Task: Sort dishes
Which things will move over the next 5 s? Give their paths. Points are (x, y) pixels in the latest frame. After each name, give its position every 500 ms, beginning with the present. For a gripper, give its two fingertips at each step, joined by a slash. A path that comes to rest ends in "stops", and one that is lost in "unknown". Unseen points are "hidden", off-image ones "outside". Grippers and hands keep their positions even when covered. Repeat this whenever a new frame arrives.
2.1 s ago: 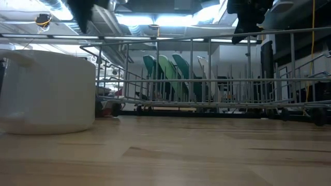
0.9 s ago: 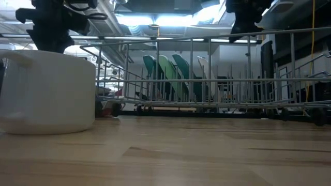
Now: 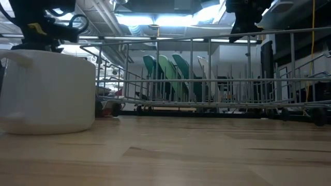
white plate: (72, 92) (72, 92) (72, 92) (72, 92) (72, 92) (71, 90) (71, 87) (72, 82) (71, 76) (68, 74) (67, 74)
robot's left gripper: (59, 77)/(55, 82) (57, 81)/(52, 87) (61, 82)/(58, 89) (60, 83)/(57, 90) (57, 86)/(56, 90) (57, 87)/(57, 88) (60, 78)/(60, 78) (66, 63)/(66, 63) (66, 53)/(66, 53) (66, 48)/(66, 48) (65, 47)/(65, 47)
robot's right gripper: (231, 38)/(231, 40) (231, 38)/(232, 40) (231, 38)/(232, 40) (231, 38)/(232, 40) (231, 38)/(232, 40) (231, 38)/(232, 40) (231, 38)/(232, 40) (231, 38)/(232, 40) (231, 38)/(231, 40) (209, 16)/(208, 19) (174, 26)/(174, 29)

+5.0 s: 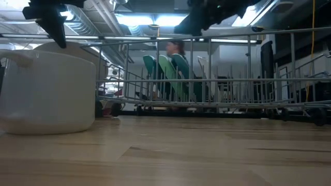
white plate: (67, 74) (66, 74) (67, 74) (69, 73) (71, 73) (74, 73) (75, 73) (74, 73) (73, 72) stops
robot's left gripper: (65, 47)/(65, 47) (65, 47)/(65, 47) (67, 47)/(67, 47) (68, 47)/(68, 47) (73, 47)/(73, 47) (73, 47)/(73, 47) (75, 46)/(75, 46) (76, 46)/(76, 46) (77, 46)/(77, 46) stops
robot's right gripper: (174, 26)/(174, 29) (148, 21)/(147, 27) (120, 25)/(121, 28) (103, 38)/(105, 40) (102, 41)/(103, 42) (101, 52)/(103, 51) (100, 51)/(101, 50) (100, 51)/(101, 51) (100, 51)/(101, 51) (95, 46)/(97, 47) (94, 50)/(96, 51)

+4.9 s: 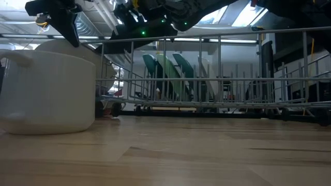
white plate: (72, 72) (69, 71) (69, 71) (71, 71) (72, 72) (72, 73) (72, 72) (67, 63) (65, 42) (82, 19) (109, 14)
robot's left gripper: (79, 46)/(79, 46) (78, 46)/(78, 46) (78, 46)/(78, 46) (75, 46)/(75, 46) (71, 50)/(68, 51) (71, 60)/(67, 62) (69, 62)/(68, 62) (66, 51)/(65, 52) (70, 30)/(70, 30) outside outside
robot's right gripper: (94, 47)/(97, 48) (90, 54)/(92, 55) (91, 55)/(91, 55) (89, 52)/(89, 52) (89, 51)/(89, 51) (88, 50)/(89, 50) (88, 49)/(89, 49) (94, 42)/(98, 42) (115, 30)/(119, 30) (160, 16)/(162, 19) (195, 21)/(196, 22)

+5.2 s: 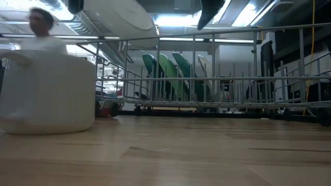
white plate: (119, 17) (122, 35) (131, 53) (134, 59) (137, 64) stops
robot's left gripper: outside (120, 13)/(121, 12) (132, 33)/(133, 32) (135, 46)/(138, 42) (128, 45)/(135, 37) (105, 33)/(110, 25) (73, 50)/(72, 47) (63, 70)/(58, 70) (64, 78)/(59, 81) (65, 83)/(62, 86) (65, 84)/(62, 87)
robot's right gripper: (200, 27)/(201, 28) (214, 43)/(214, 42) (228, 65)/(229, 64) (228, 79)/(229, 77) (227, 79)/(228, 77) (227, 79)/(228, 77) (227, 79)/(228, 78) (223, 78)/(225, 77) stops

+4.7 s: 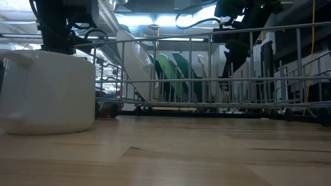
purple plate: hidden hidden hidden hidden hidden hidden hidden (92, 24) hidden hidden (284, 0)
robot's left gripper: (65, 84)/(63, 87) (65, 84)/(63, 87) (69, 84)/(67, 87) (66, 92)/(64, 95) (65, 93)/(65, 94) (63, 90)/(63, 90) (72, 61)/(72, 61) (99, 6)/(99, 6) outside outside outside
robot's right gripper: (223, 78)/(225, 77) (223, 78)/(225, 77) (223, 78)/(225, 77) (223, 78)/(225, 77) (224, 78)/(225, 77) (224, 78)/(225, 77) (224, 78)/(225, 77) (225, 60)/(226, 61) (235, 30)/(237, 33) (261, 25)/(263, 28) (277, 12)/(278, 18)

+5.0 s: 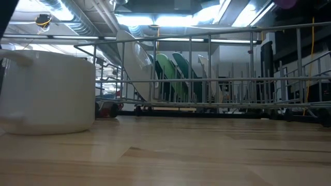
purple plate: (284, 0) (291, 4) (278, 22) (278, 33) (279, 43) (283, 52) (282, 54) stops
robot's left gripper: outside outside outside outside outside (271, 11)/(277, 0) (261, 15)/(268, 4) (265, 13)/(271, 2) (270, 8)/outside (267, 12)/(274, 1) (264, 15)/(271, 4)
robot's right gripper: (277, 12)/(278, 18) (278, 12)/(278, 18) (278, 12)/(278, 18) (278, 12)/(278, 18) (280, 15)/(280, 20) (281, 16)/(281, 21) (282, 15)/(282, 21) (292, 25)/(288, 32) (286, 35)/(281, 41) outside/(288, 10) outside/(292, 16)

